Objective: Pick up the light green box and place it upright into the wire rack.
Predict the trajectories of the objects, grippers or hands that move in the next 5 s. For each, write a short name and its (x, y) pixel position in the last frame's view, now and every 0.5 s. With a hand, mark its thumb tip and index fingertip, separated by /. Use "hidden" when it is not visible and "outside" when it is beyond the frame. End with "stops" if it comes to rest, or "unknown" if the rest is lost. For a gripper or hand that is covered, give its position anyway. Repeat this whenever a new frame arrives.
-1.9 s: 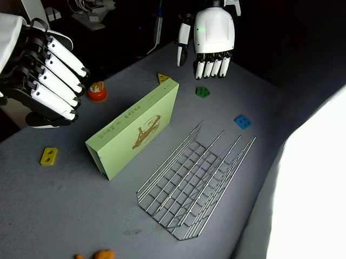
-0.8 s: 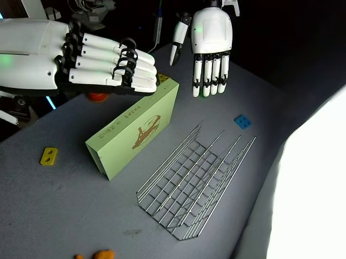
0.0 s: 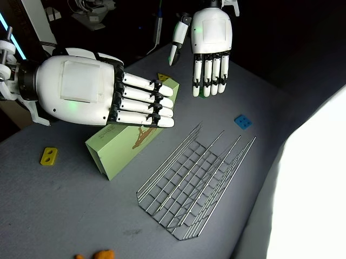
light green box: (135, 127) (135, 127) (135, 127) (135, 127) (135, 127) (136, 128) (134, 128) (136, 128) (146, 128) (155, 128) (163, 130)
left robot hand: (122, 65)/(172, 92) (129, 85)/(177, 110) (134, 87)/(182, 112) (135, 90)/(182, 113) (131, 101)/(186, 110) (129, 107)/(174, 115) (127, 109)/(165, 115) (130, 108)/(165, 112) (139, 104)/(179, 106) (147, 100)/(194, 101) (155, 102)/(204, 101)
right robot hand: (171, 65)/(195, 96) (174, 64)/(196, 97) (172, 65)/(195, 98) (173, 65)/(195, 97) (175, 65)/(196, 98) (179, 64)/(195, 95) (178, 64)/(194, 95) (177, 64)/(194, 96) stops

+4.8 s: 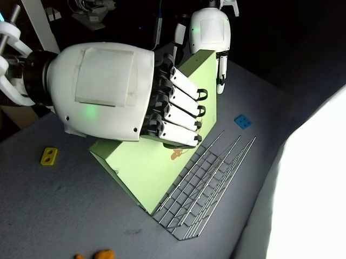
light green box: (161, 128) (166, 134) (171, 140) (176, 145) (181, 149) (182, 154) (183, 159) (184, 160) stops
left robot hand: (152, 98)/(202, 98) (159, 107)/(207, 106) (166, 116)/(211, 115) (173, 126)/(214, 125) (180, 135)/(214, 137) (181, 141)/(214, 145) (183, 146)/(214, 154) (188, 140)/(216, 155) (194, 134)/(219, 156) (196, 131)/(220, 157) (193, 121)/(227, 147)
right robot hand: (175, 65)/(194, 96) (173, 65)/(194, 96) (172, 65)/(195, 96) (170, 65)/(195, 97) (167, 64)/(196, 97) stops

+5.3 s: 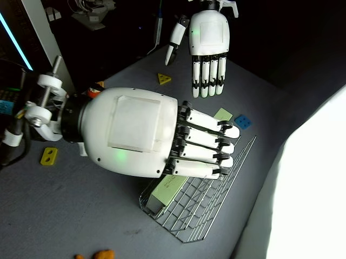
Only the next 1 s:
left robot hand: (190, 107)/(238, 133) (137, 99)/(165, 131) (84, 91)/(92, 129)
right robot hand: (167, 65)/(196, 97) (169, 65)/(195, 88) (170, 65)/(194, 80)

